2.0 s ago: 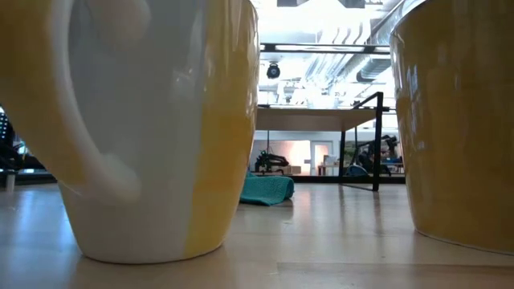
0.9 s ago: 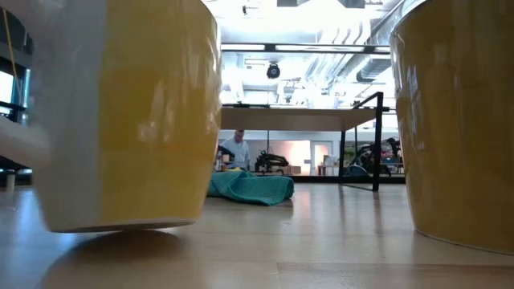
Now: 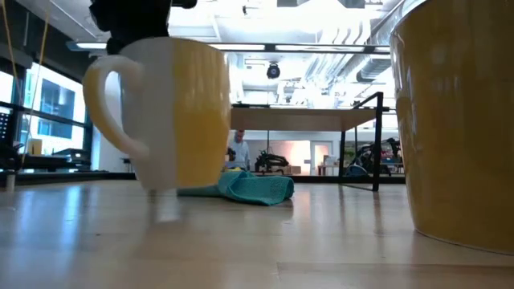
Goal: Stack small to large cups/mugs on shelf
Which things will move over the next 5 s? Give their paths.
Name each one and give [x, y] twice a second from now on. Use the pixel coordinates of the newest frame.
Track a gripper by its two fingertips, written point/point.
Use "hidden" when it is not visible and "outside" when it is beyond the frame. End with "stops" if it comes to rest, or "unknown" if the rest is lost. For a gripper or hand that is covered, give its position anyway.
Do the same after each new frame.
white and yellow mug: [164, 113] [195, 90] [226, 66] [247, 54] [253, 65] [259, 76] [261, 82] stops
black robot gripper: [153, 68]/[163, 66] [181, 54]/[190, 51] [209, 39]/[216, 36] [226, 35]/[232, 32] [234, 51]/[240, 47] [241, 62]/[247, 58] [244, 68]/[250, 64] [245, 71]/[251, 67] [250, 71]/[255, 67] [245, 71]/[251, 67] [244, 70]/[249, 66]

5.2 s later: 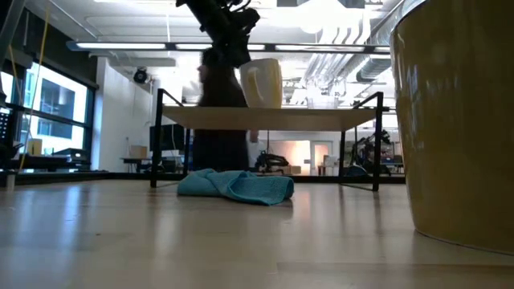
black robot gripper: [244, 70]/[250, 66] [244, 70]/[251, 66] [244, 71]/[253, 66] [244, 73]/[255, 66] [243, 74]/[255, 66] [243, 68]/[253, 60] [237, 57]/[246, 51] [206, 26]/[217, 29] outside outside outside

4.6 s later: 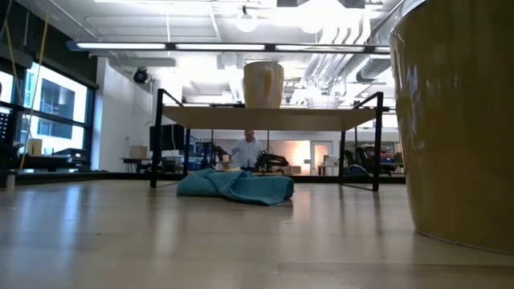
large yellow mug: [492, 117] [492, 117] [492, 117] [492, 117] [490, 117] [479, 112] [467, 106] [412, 113] [367, 123] [333, 127] [319, 126]
black robot gripper: outside outside [369, 0]/[385, 0] [407, 34]/[425, 3] [407, 76]/[433, 28] [401, 78]/[422, 42] [395, 70]/[408, 50] [356, 61]/[368, 51] [325, 72]/[337, 65] [299, 79]/[311, 73] [287, 74]/[298, 69]

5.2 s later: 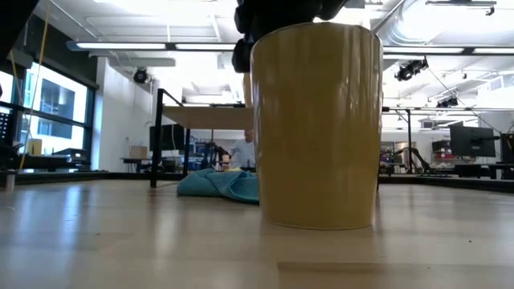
large yellow mug: [317, 124] [284, 99] [250, 74] [219, 52] [203, 48] [202, 56] [201, 56] [200, 56] [200, 41] [201, 16] [192, 17]
black robot gripper: [285, 71]/[296, 65] [259, 52]/[269, 47] [234, 33]/[243, 29] [208, 19]/[216, 16] [192, 23]/[199, 20] [191, 35]/[198, 33] [190, 35]/[197, 33] [188, 35]/[196, 33] outside outside outside

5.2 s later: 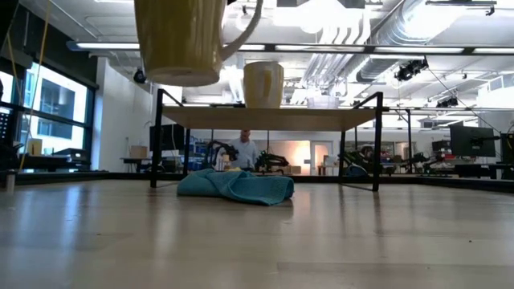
large yellow mug: [186, 25] [177, 34] [198, 32] [203, 13] [204, 32] [204, 51] [204, 63] [203, 67] [206, 68] [207, 72] [208, 76]
black robot gripper: outside [166, 2]/[174, 0] [184, 5]/[191, 2] outside outside outside [194, 46]/[201, 45] [193, 51]/[199, 50] [195, 52]/[202, 51] [196, 56]/[202, 55] [197, 61]/[203, 59]

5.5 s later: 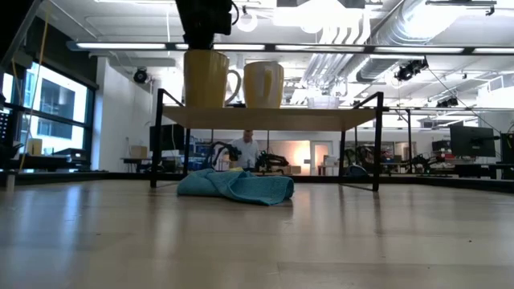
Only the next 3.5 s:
black robot gripper: [198, 65]/[204, 63] [196, 65]/[203, 64] [195, 66]/[201, 64] [193, 66]/[202, 64] [193, 66]/[205, 64] [194, 67]/[206, 64] [194, 67]/[206, 64] [197, 56]/[207, 53]

